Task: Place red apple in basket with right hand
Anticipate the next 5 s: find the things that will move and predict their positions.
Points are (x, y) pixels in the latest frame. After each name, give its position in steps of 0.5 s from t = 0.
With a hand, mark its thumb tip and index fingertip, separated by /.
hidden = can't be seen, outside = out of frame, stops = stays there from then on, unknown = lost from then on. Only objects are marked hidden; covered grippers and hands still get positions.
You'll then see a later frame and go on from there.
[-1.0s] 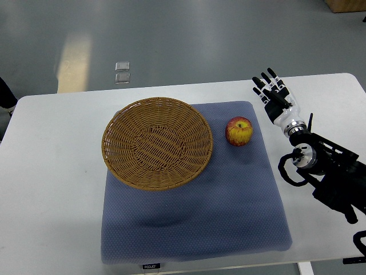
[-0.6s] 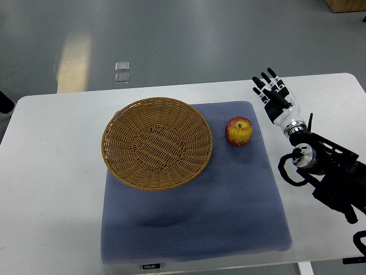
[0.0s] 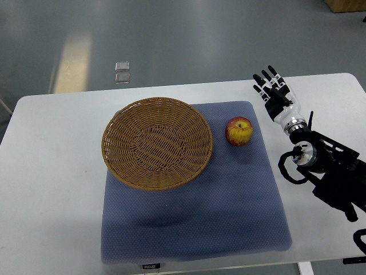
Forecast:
red apple: (239, 131) (239, 131) (239, 131) (239, 131) (239, 131) (239, 131) (239, 131) (239, 124) (229, 113) (182, 111) (157, 117)
white and black robot hand: (254, 76)/(269, 66) (260, 74)/(275, 64) (265, 66)/(282, 48) (244, 102)/(236, 59) (249, 132)/(220, 100) (248, 141)/(219, 113) (248, 144)/(221, 120) (247, 136)/(222, 115) (236, 126)/(213, 106) (191, 124)/(164, 105) (167, 129)/(139, 110)

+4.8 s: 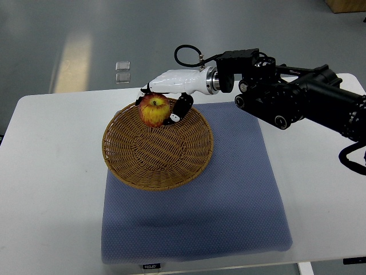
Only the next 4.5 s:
red apple: (154, 110) (161, 125) (162, 128) (163, 133) stops
white and black robot hand: (165, 123)/(136, 104) (170, 138)/(144, 119) (172, 140)/(146, 121) (173, 140)/(143, 119) (171, 126)/(138, 100) (183, 79)/(164, 40) (216, 46)/(220, 8) (242, 46)/(255, 26) (251, 53)/(264, 41) (254, 54)/(269, 44)

